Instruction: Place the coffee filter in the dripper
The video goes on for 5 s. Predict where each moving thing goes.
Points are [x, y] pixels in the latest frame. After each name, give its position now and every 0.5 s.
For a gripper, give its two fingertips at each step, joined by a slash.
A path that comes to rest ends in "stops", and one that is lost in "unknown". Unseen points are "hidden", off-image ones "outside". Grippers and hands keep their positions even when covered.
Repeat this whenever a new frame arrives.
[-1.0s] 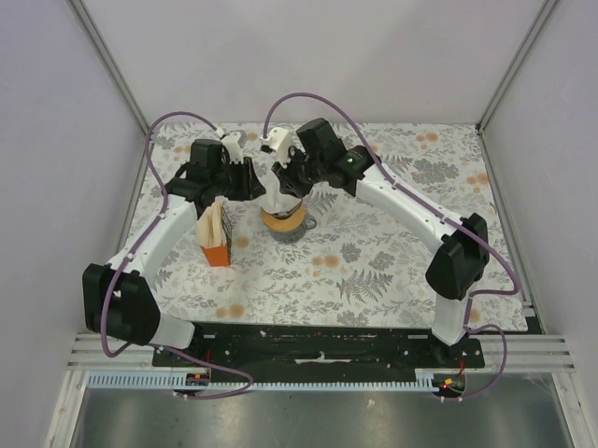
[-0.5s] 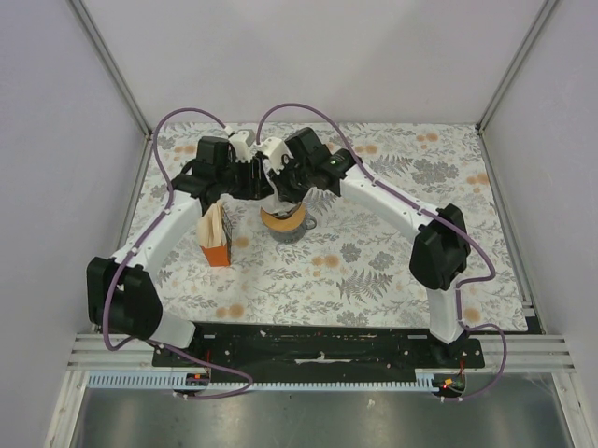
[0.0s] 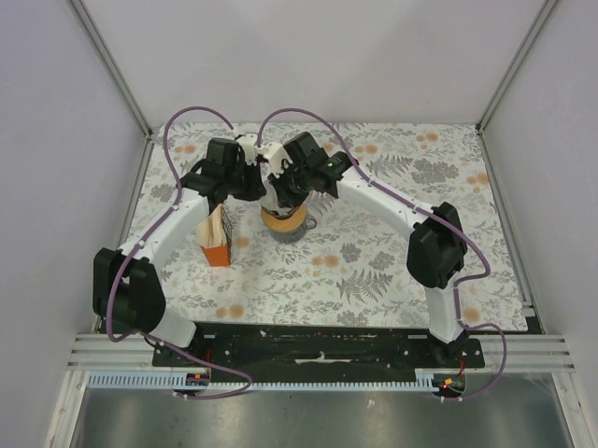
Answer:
robot's left gripper: [265, 192]/[265, 192] [264, 191]/[264, 191] [266, 191]/[269, 191] [265, 193]/[268, 193] [263, 190]/[273, 193] [261, 188]/[273, 192] [256, 195]/[268, 198] [255, 195]/[267, 199] [266, 188]/[279, 194] stops
robot's right gripper: [280, 206]/[280, 206] [284, 212]/[284, 212] [273, 206]/[273, 206] [277, 217]/[277, 217] [276, 211]/[279, 205] [288, 192]/[301, 178] [291, 204]/[305, 192] [291, 203]/[304, 191] [289, 206]/[301, 194] [290, 208]/[302, 197] [289, 204]/[302, 192]

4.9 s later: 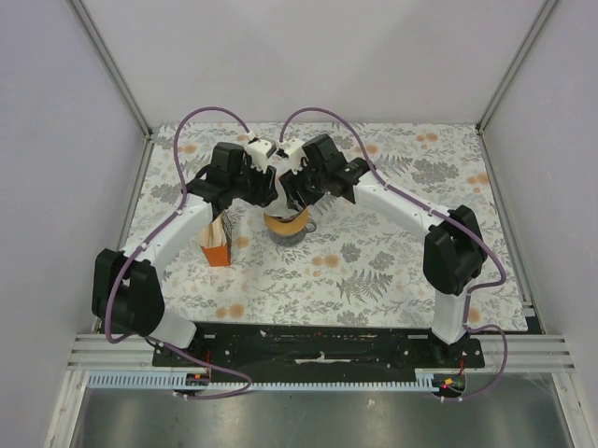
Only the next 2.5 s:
robot's left gripper: [266, 190]/[277, 195] [260, 178]/[277, 186] [209, 160]/[230, 164] [182, 196]/[202, 195] stops
robot's right gripper: [289, 206]/[302, 194] [295, 188]/[309, 174] [365, 177]/[392, 164] [411, 198]/[441, 200] [417, 208]/[447, 213] [425, 206]/[456, 212]

